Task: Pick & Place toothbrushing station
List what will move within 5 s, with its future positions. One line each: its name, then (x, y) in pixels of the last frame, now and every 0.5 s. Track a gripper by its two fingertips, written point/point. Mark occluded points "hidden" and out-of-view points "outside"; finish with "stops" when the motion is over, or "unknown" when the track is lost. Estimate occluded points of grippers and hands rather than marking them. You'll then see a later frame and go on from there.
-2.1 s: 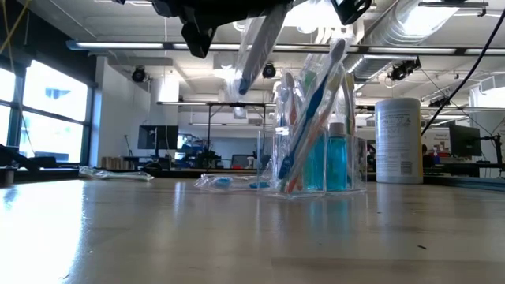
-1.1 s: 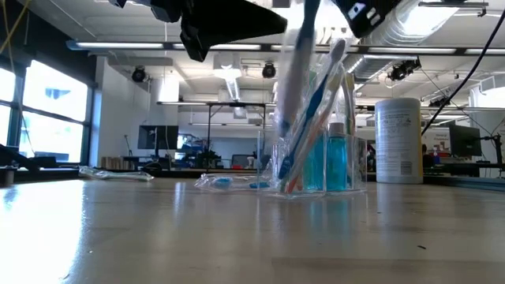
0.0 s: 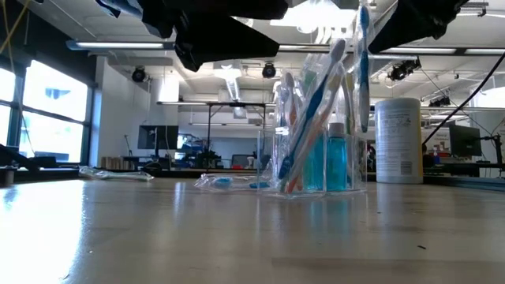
wrapped blue and gray toothbrush: (363, 67) (354, 75) (348, 82) (340, 82) (333, 85) (336, 107) (339, 118) stops
robot's left gripper: (279, 47)/(287, 10) (276, 54)/(283, 21) (274, 59)/(280, 27) (270, 66)/(276, 38) (268, 70)/(273, 44) (263, 81)/(267, 55) (263, 81)/(267, 55) (263, 81)/(267, 55) (221, 108)/(232, 104) (219, 152)/(231, 158) (220, 184)/(231, 194)
robot's right gripper: (371, 51)/(371, 51) (356, 63)/(357, 63) (344, 62)/(344, 62) (334, 74)/(334, 74) (324, 61)/(325, 61) (334, 89)/(334, 89) (351, 113)/(351, 113) (351, 87)/(354, 93) (393, 13)/(380, 39) outside/(410, 29) (437, 20)/(413, 48)

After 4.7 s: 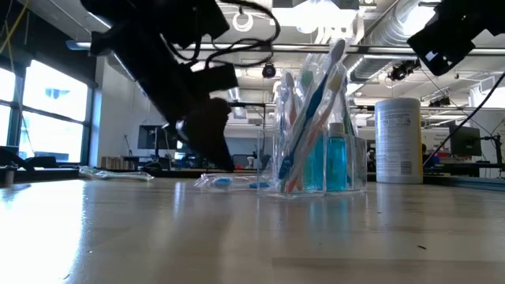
wrapped light blue and white toothbrush: (235, 183) (235, 183) (230, 184) (179, 101) hidden hidden hidden hidden hidden (451, 18) (450, 45)
robot's left gripper: (223, 161)/(234, 168) (216, 195)/(227, 207) (207, 212)/(208, 213) (145, 125)/(145, 125) outside outside outside outside outside outside outside
robot's right gripper: (437, 12)/(413, 41) (439, 19)/(414, 47) (466, 6)/(433, 40) (483, 2)/(444, 38) outside/(486, 42) outside outside outside outside/(402, 25) (418, 15)/(413, 21) (425, 22)/(419, 28)

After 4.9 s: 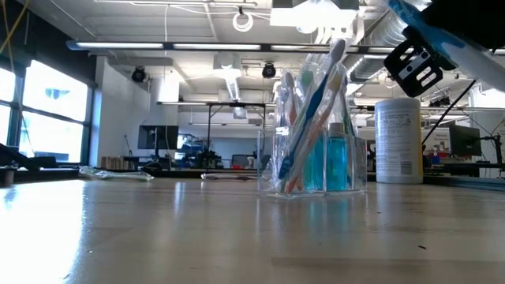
wrapped light blue and white toothbrush: (454, 46) (436, 40) (418, 34) (400, 28) (371, 40) (344, 72) (329, 86) (333, 101) (338, 115) (340, 124) (340, 125)
clear organizer with toiletries: (312, 163) (312, 163) (312, 163) (312, 163) (312, 163) (312, 163) (313, 163) (317, 163) (321, 163) stops
robot's right gripper: (424, 22)/(418, 28) (435, 47)/(429, 53) (411, 13)/(409, 16) (393, 12)/(391, 15) (365, 35)/(363, 37) (339, 64)/(337, 66) (319, 86)/(318, 87) (335, 120)/(335, 121) (339, 127)/(338, 130) (340, 123)/(338, 129) (347, 124)/(347, 128)

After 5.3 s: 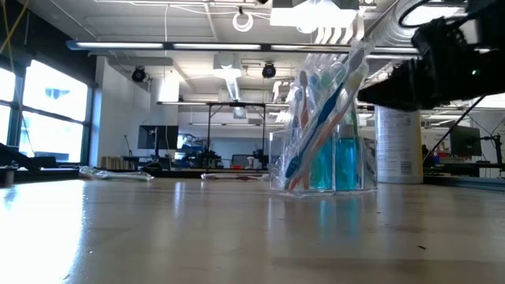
wrapped purple toothbrush: (234, 177) (234, 177) (234, 177) (234, 177) (233, 177) (227, 171) (218, 155) hidden hidden (355, 2) (359, 2)
robot's left gripper: (270, 0)/outside (193, 72)/(192, 79) (228, 123)/(232, 125) (228, 145)/(236, 144) (219, 172)/(228, 173) (203, 183)/(207, 184) (196, 182)/(196, 183) (194, 91)/(194, 91) outside outside outside
robot's right gripper: (357, 96)/(357, 100) (421, 8)/(406, 27) outside outside outside outside outside outside outside outside outside

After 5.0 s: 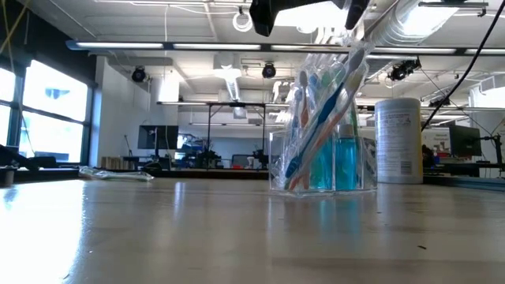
wrapped purple toothbrush: (359, 2) (357, 6) (352, 12) (339, 28) (325, 54) (310, 80) (301, 99) (300, 104) (304, 108) (308, 109) (309, 109)
robot's left gripper: outside outside (362, 23)/(371, 10) (304, 75)/(320, 75) (238, 65)/(249, 73) (233, 69)/(243, 78) (233, 69)/(243, 78) (233, 69)/(243, 78) (231, 71)/(241, 80) (231, 72)/(240, 81) (209, 75)/(211, 91)
robot's right gripper: outside outside outside outside (310, 12)/(310, 13) (299, 46)/(299, 46) (295, 62)/(295, 63) (297, 66)/(296, 69) (297, 64)/(296, 70) (304, 33)/(299, 50) outside/(315, 4)

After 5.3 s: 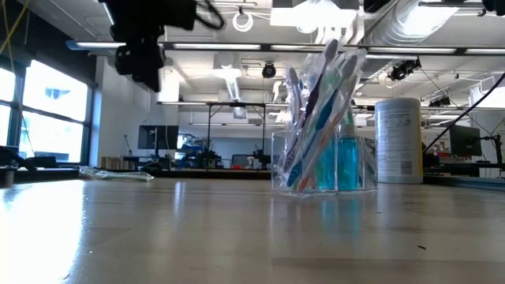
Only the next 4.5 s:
wrapped green toothbrush: (116, 174) (116, 174) (116, 174) (116, 174) (116, 174) (101, 176) hidden hidden hidden hidden
robot's left gripper: (161, 74)/(163, 90) (146, 117)/(145, 123) (132, 147)/(134, 150) (131, 173)/(128, 177) (119, 182)/(115, 187) (107, 193)/(107, 193) (125, 157)/(125, 157) outside outside outside

